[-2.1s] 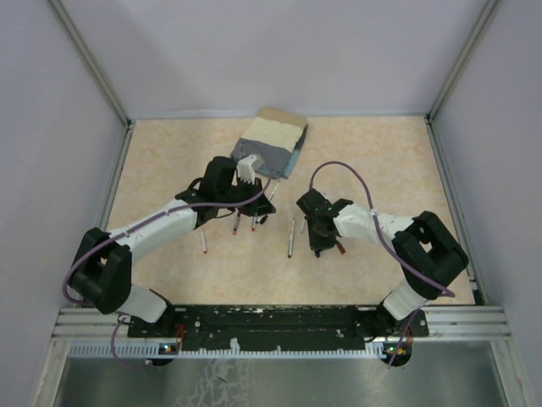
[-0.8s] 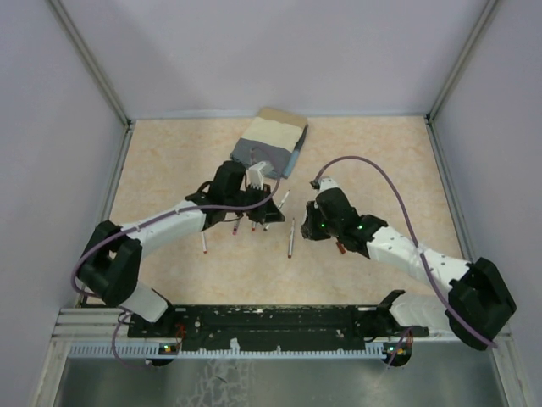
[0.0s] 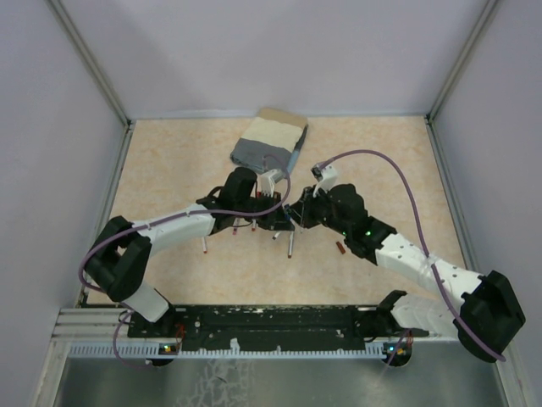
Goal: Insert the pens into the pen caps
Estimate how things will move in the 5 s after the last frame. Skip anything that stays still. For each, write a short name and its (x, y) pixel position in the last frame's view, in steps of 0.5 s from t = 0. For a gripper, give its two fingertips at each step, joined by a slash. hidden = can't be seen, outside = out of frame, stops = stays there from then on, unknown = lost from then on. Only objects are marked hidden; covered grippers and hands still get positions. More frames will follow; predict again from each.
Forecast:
blue pen cap: (288, 210) (287, 210) (286, 209) (287, 209) (288, 209) (287, 210) (285, 210) (284, 210) (287, 211) (311, 199) (318, 191)
robot's right gripper: (286, 209)/(287, 209) (283, 209)/(286, 208) (283, 209)/(285, 208) (286, 208)/(288, 207) (286, 209)/(288, 208) (285, 209)/(286, 208) (283, 209)/(285, 208) (281, 209)/(283, 208) (284, 210)/(286, 209) (312, 193)/(314, 194) (321, 186)/(322, 187)

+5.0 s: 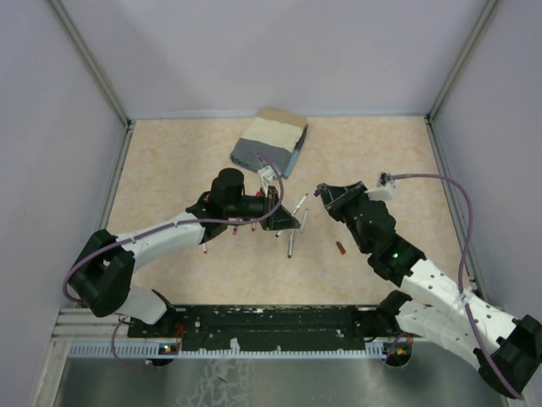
blue pen cap: (318, 191) (315, 189) (313, 191) (310, 192) (312, 192) (314, 190) (313, 191) (310, 193) (307, 196) (303, 194) (303, 188)
robot's left gripper: (300, 224)/(300, 225) (300, 226)/(300, 226) (300, 226)/(300, 226) (300, 226)/(300, 227) (300, 226)/(301, 226) (300, 226)/(301, 226) (300, 226)/(301, 226) (300, 226)/(301, 226) (301, 225)/(301, 225) (300, 222)/(300, 222) (302, 213)/(302, 213)
robot's right gripper: (320, 186)/(322, 187) (317, 184)/(319, 185) (314, 185)/(316, 186) (312, 187)/(313, 189) (314, 187)/(315, 188) (316, 184)/(317, 185) (315, 185)/(316, 186) (312, 187)/(313, 188) (308, 191)/(309, 192) (301, 193)/(302, 193) (295, 199)/(298, 201)

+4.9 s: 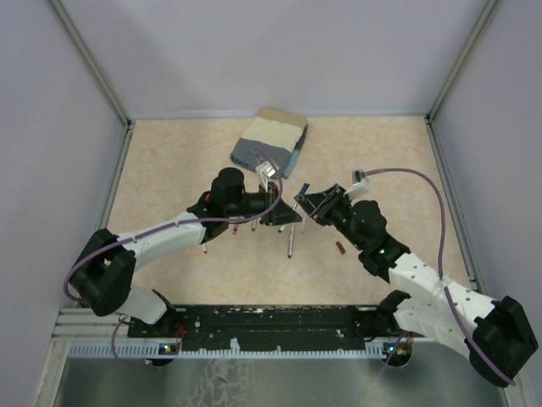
white pen with blue tip: (292, 210) (293, 201) (293, 204) (292, 204) (289, 200) (285, 192) (279, 181) (273, 170) (263, 179) (251, 195) (243, 206)
blue pen cap: (303, 190) (303, 181) (303, 184) (302, 185) (298, 181) (293, 173) (287, 161) (281, 149) hidden hidden hidden
robot's left gripper: (301, 217)/(301, 217) (303, 208)/(303, 208) (302, 212)/(303, 213) (303, 213)/(303, 214) (300, 207)/(300, 207) (294, 210)/(295, 211) (292, 192)/(292, 193) (286, 171)/(286, 171) (265, 184)/(266, 184) (248, 211)/(248, 211) (247, 213)/(248, 213)
robot's right gripper: (297, 196)/(299, 197) (307, 195)/(313, 197) (309, 169)/(316, 170) (300, 176)/(304, 176) (297, 174)/(298, 174) (288, 180)/(289, 180) (288, 160)/(289, 160) (287, 171)/(293, 170) (306, 195)/(314, 196) (310, 202)/(318, 203) (310, 207)/(318, 208)

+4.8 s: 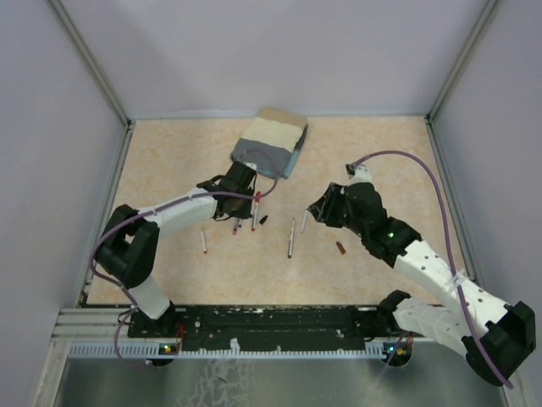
robot's left gripper: (247, 214)/(247, 214) (247, 211)/(248, 211) (246, 213)/(247, 213) (243, 212)/(246, 212) (241, 211)/(248, 212) (237, 198)/(246, 198) (231, 209)/(239, 209) (233, 215)/(238, 215) (234, 213)/(236, 213) (233, 209)/(237, 209) (230, 198)/(238, 198)
robot's right gripper: (311, 206)/(318, 208) (308, 208)/(316, 210) (307, 209)/(314, 211) (306, 210)/(313, 211) (304, 211)/(311, 213) stops

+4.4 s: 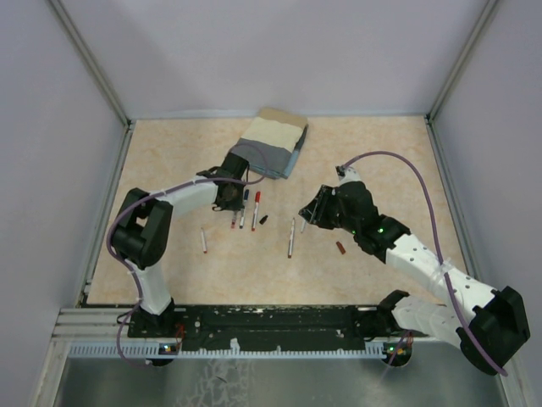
white pen with brown tip: (291, 238) (291, 238) (291, 238) (291, 238) (293, 238) (295, 236) (297, 232) hidden hidden hidden (266, 194)
short thin white pen: (304, 221) (304, 221) (304, 221) (304, 221) (304, 221) (305, 221) (307, 221) hidden hidden hidden (318, 224)
robot's left gripper: (234, 208)/(236, 209) (230, 198)/(238, 199) (256, 210)/(263, 212) (284, 235)/(295, 238) (286, 244)/(293, 247) (289, 244)/(289, 244) (291, 237)/(291, 237) (298, 241)/(298, 241) (294, 239)/(301, 242) (297, 237)/(298, 238) (266, 207)/(267, 208)
robot's right gripper: (301, 211)/(308, 213) (301, 211)/(308, 213) (311, 228)/(317, 230) (332, 220)/(339, 223) (341, 225)/(348, 229) (334, 225)/(341, 229) (304, 227)/(310, 231) (299, 223)/(302, 226) (295, 221)/(295, 222) (293, 218)/(295, 219) (318, 214)/(326, 216)

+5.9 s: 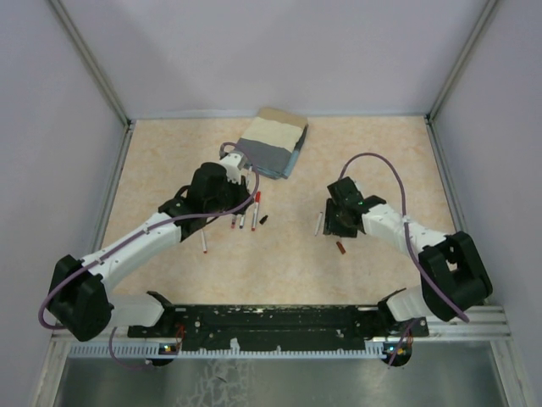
white pen with brown tip: (246, 187) (247, 188) (247, 189) (250, 197) (250, 197) (250, 197) (254, 197) (263, 203) (271, 208) (279, 211) (282, 213)
brown pen cap: (340, 248) (340, 248) (339, 251) (340, 259) (344, 261) (345, 262) (335, 258) (309, 229) (292, 213) (284, 213) (281, 213)
robot's left gripper: (251, 199)/(252, 199) (250, 199)/(252, 199) (252, 201)/(253, 202) (254, 205)/(255, 206) (255, 206)/(256, 206) (255, 206)/(256, 206) (257, 207)/(259, 208) (269, 217)/(270, 218) (284, 226)/(284, 227) (290, 228)/(291, 228) (291, 229)/(291, 229)
robot's right gripper: (327, 233)/(340, 234) (328, 237)/(341, 238) (319, 244)/(334, 244) (319, 256)/(335, 256) (332, 245)/(348, 248) (341, 261)/(350, 262) (339, 259)/(341, 260) (307, 231)/(308, 231) (285, 213)/(286, 212) stops

